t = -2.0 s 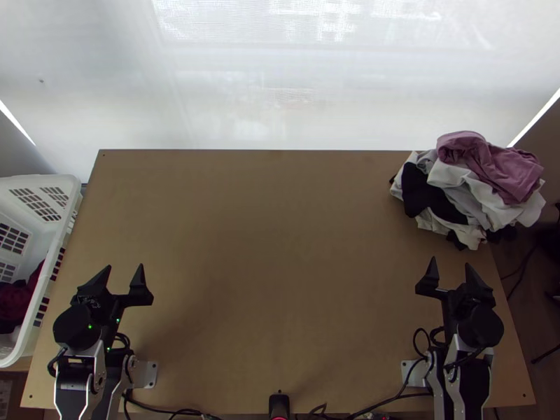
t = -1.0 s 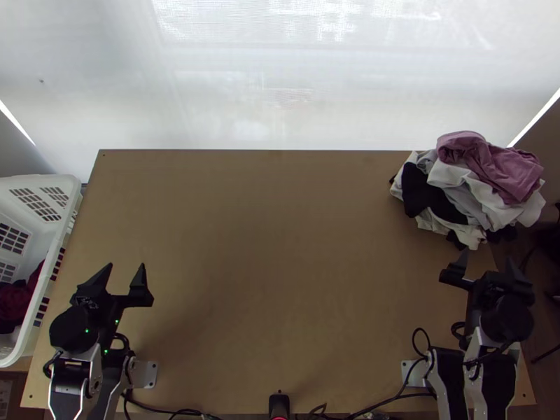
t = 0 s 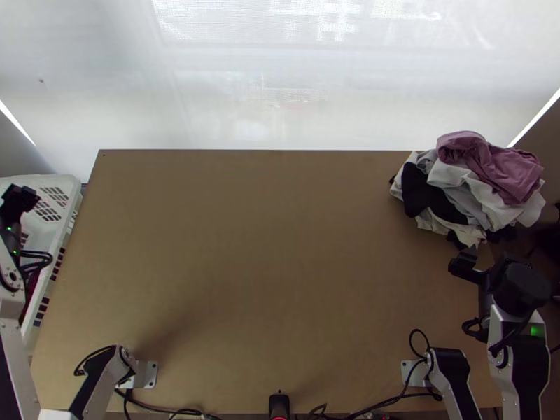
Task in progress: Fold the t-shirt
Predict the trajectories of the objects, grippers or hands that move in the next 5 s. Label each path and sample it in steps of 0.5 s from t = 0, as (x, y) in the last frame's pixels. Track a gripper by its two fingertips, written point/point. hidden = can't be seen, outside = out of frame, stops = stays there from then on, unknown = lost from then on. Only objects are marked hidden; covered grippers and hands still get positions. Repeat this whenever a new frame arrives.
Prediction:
maroon t-shirt: (16, 297) (16, 297) (16, 297) (16, 297) (16, 297) (17, 290) (17, 268) (18, 252) (24, 249) (37, 253) (49, 266)
robot's left gripper: outside/(22, 188) outside outside outside outside/(2, 282) outside outside outside outside (19, 219)/(25, 213) (46, 219)/(46, 219)
robot's right gripper: (470, 243)/(513, 257) (476, 244)/(519, 259) (488, 243)/(532, 260) (491, 255)/(538, 269) (489, 267)/(536, 279) (489, 269)/(535, 282) (485, 266)/(532, 279) (483, 263)/(530, 275) (488, 265)/(535, 279) (493, 268)/(540, 284) (497, 275)/(544, 293)

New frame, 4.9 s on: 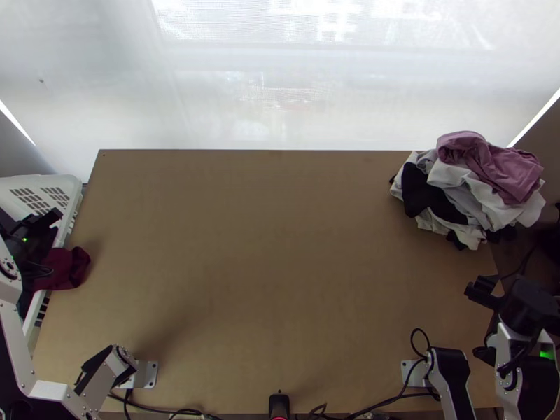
maroon t-shirt: (50, 266) (48, 267) (46, 268) (46, 268) (47, 269) (49, 240) (89, 200) (146, 213) (177, 246) (203, 263) (205, 264)
robot's left gripper: (46, 218)/(46, 218) (36, 247)/(45, 240) (40, 267)/(57, 255) (43, 272)/(62, 260) (49, 266)/(50, 265) (31, 221)/(31, 221) (84, 143)/(84, 143) (234, 188)/(234, 188) (336, 263)/(336, 263) (350, 265)/(373, 297) (241, 231)/(266, 258)
robot's right gripper: (496, 274)/(543, 291) (497, 280)/(544, 298) (497, 280)/(544, 298) (497, 280)/(543, 299) (497, 280)/(543, 299) (496, 279)/(542, 298) (498, 280)/(544, 299) (501, 278)/(548, 299) (506, 277)/(554, 299) (491, 270)/(538, 286) (428, 248)/(469, 238)

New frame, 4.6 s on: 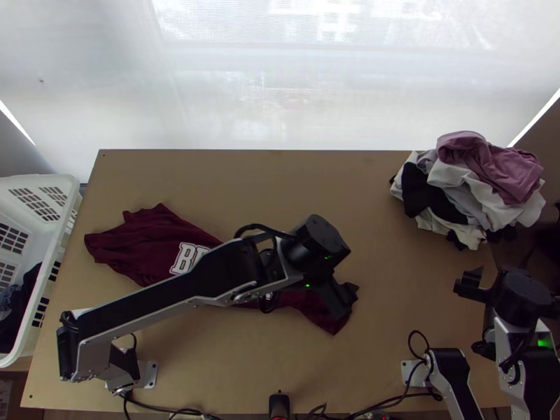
maroon t-shirt: (205, 264) (205, 264) (205, 264) (205, 264) (205, 264) (205, 264) (205, 264) (206, 264) (210, 265) (214, 266) (218, 265)
robot's left gripper: (338, 259)/(361, 292) (211, 227)/(237, 250) (128, 264)/(160, 270) (120, 288)/(150, 287) (131, 277)/(145, 276) (139, 274)/(139, 274) (130, 275)/(140, 274) (133, 278)/(140, 278) (134, 266)/(134, 266) (125, 247)/(125, 247) (111, 224)/(111, 224)
robot's right gripper: (481, 266)/(528, 277) (412, 248)/(450, 234) (350, 272)/(377, 251) (336, 286)/(360, 265) (336, 288)/(359, 267) (336, 288)/(360, 268) (336, 290)/(360, 270) (335, 292)/(359, 272) (335, 306)/(356, 284) (328, 313)/(343, 295) (332, 275)/(332, 275)

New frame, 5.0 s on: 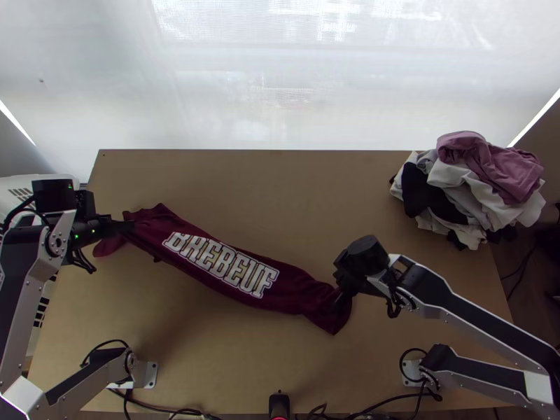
maroon t-shirt: (218, 265) (214, 263) (215, 263) (215, 254) (211, 231) (208, 209) (191, 198) (166, 197) (141, 195) (181, 186) (217, 192)
robot's left gripper: (111, 224)/(111, 224) (99, 202)/(99, 202) (102, 203)/(102, 203) (105, 205)/(105, 205) (100, 204)/(100, 204) (79, 180)/(79, 180) (36, 118)/(36, 118) outside outside (52, 53)/(52, 53) (181, 73)/(181, 73)
robot's right gripper: (332, 275)/(332, 275) (335, 269)/(341, 262) (317, 311)/(334, 285) (305, 318)/(319, 292) (310, 293)/(310, 292) (339, 219)/(339, 219) (371, 159)/(372, 159) (379, 136)/(379, 136) (323, 161)/(323, 160) (313, 186)/(313, 186) (341, 197)/(342, 197)

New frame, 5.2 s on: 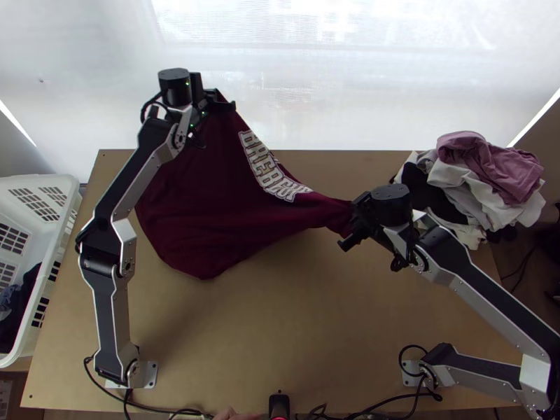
maroon t-shirt: (226, 199) (233, 208) (233, 209) (234, 210) (235, 211) (235, 211) (239, 206) (258, 190) (245, 186) (242, 198) (263, 214)
robot's left gripper: (217, 91)/(217, 91) (220, 131)/(245, 136) (182, 216)/(208, 226) (180, 255)/(203, 268) (187, 268)/(208, 283) (192, 268)/(208, 280) (196, 268)/(197, 268) (161, 218)/(161, 218) (108, 158)/(108, 158) (14, 109)/(14, 109) outside
robot's right gripper: (351, 208)/(351, 208) (358, 223)/(359, 222) (360, 226)/(360, 226) (366, 231)/(366, 231) (366, 230)/(366, 230) (367, 229)/(367, 229) (370, 229)/(370, 229) (379, 208)/(379, 207) (404, 179)/(404, 179) (460, 165)/(461, 165) outside

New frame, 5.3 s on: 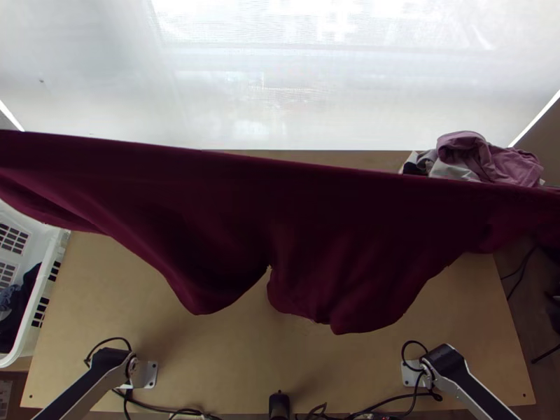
maroon t-shirt: (276, 224) (292, 262) (288, 283) (273, 270) (270, 254) (266, 248) (263, 243) stops
robot's left gripper: outside outside (128, 232)/(128, 232) (149, 200)/(149, 200) (159, 175)/(159, 175) (168, 165)/(168, 165) (160, 163)/(178, 166) (146, 195)/(172, 199) (139, 258)/(165, 263) (148, 293)/(172, 300) (154, 302)/(171, 308)
robot's right gripper: outside outside (453, 183)/(453, 183) (388, 168)/(388, 168) (368, 155)/(368, 155) (354, 149)/(354, 149) (338, 155)/(360, 145) (345, 159)/(374, 146) (360, 186)/(392, 173) (367, 195)/(401, 182) (371, 202)/(405, 189)

